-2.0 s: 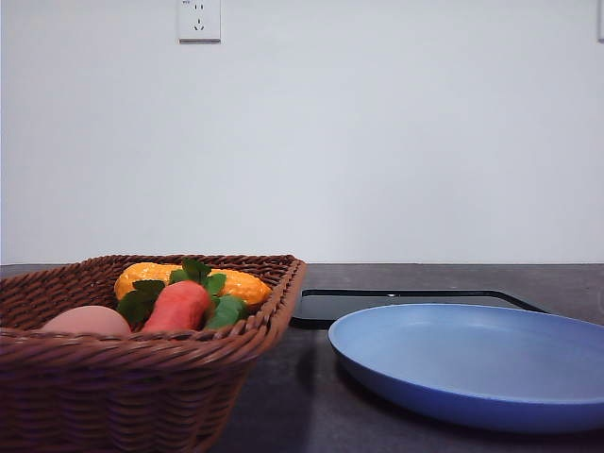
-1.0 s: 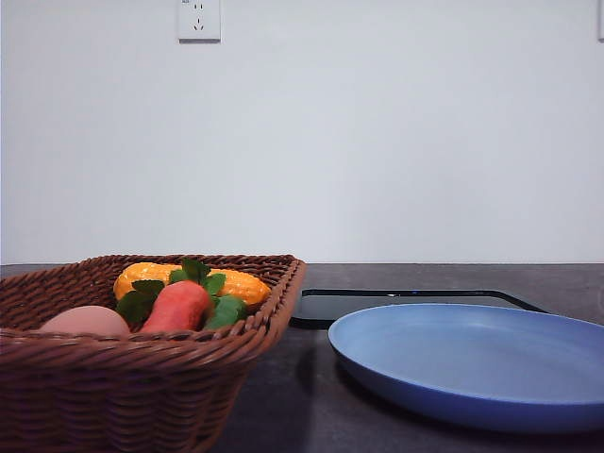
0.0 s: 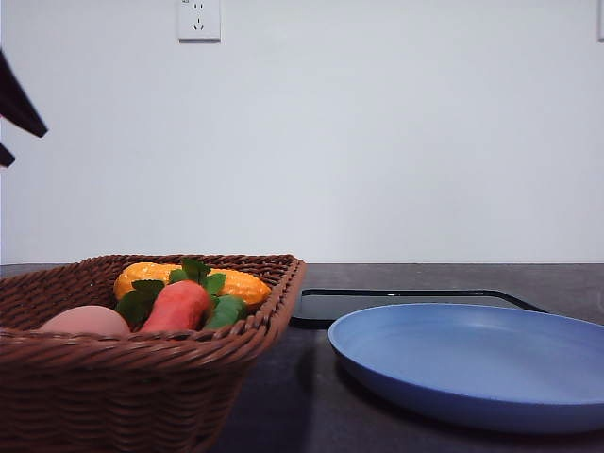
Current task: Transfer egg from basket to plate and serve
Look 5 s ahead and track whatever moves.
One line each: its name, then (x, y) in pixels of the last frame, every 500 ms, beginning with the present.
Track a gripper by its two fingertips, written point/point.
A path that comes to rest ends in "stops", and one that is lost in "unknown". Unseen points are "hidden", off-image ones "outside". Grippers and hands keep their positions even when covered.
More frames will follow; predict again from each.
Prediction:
brown egg: (85, 337) (85, 337) (85, 337) (85, 337) (85, 337) (85, 337) (83, 337) (71, 292) (248, 110) (358, 129) (384, 194)
blue plate: (486, 365) (486, 365) (485, 354) (502, 296) (514, 260) (514, 260) (514, 259) (510, 254) (474, 229) (453, 225) (454, 232)
robot's left gripper: (17, 156)/(45, 131) (29, 160)/(59, 132) (28, 160)/(59, 131) (27, 179)/(71, 137) (72, 230)/(123, 209) (70, 341)/(129, 338) (75, 379)/(106, 380) (54, 362)/(70, 364) (277, 109)/(292, 102) (373, 133)/(390, 127) (390, 218)/(409, 214)
robot's right gripper: outside (590, 328)/outside (591, 356)/(591, 356) (602, 262)/(602, 262) outside outside outside outside (576, 220)/(576, 220) (554, 226)/(554, 226) (555, 227)/(555, 227)

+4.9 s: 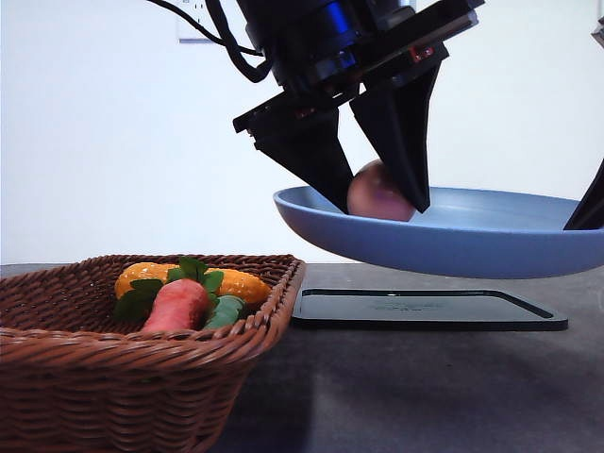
brown egg: (382, 193) (394, 199) (419, 249) (440, 250) (439, 280) (449, 284) (467, 285) (474, 285) (470, 285) stops
blue plate: (454, 231) (456, 235) (462, 279) (427, 263) (415, 289) stops
robot's left gripper: (390, 217)/(408, 214) (373, 220)/(432, 209) (332, 49)/(386, 13) outside outside outside outside (77, 18)/(77, 18) (33, 2)/(33, 2) outside outside
robot's right gripper: (555, 227)/(555, 227) (559, 232)/(559, 232) (565, 275)/(565, 275) (502, 247)/(502, 247) (478, 297)/(479, 298) (469, 280)/(490, 297) (518, 146)/(518, 146) outside (517, 8)/(517, 8) (502, 171)/(502, 171) (499, 164)/(499, 164)

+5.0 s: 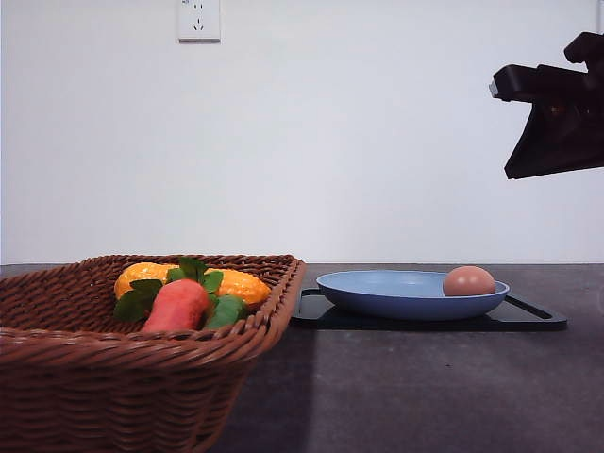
robot's right gripper: (499, 164)/(499, 164) (499, 164)/(499, 164) (499, 164)/(499, 164) (499, 164)/(499, 164) (499, 164)/(499, 164) (592, 63)/(592, 63) outside outside outside stops

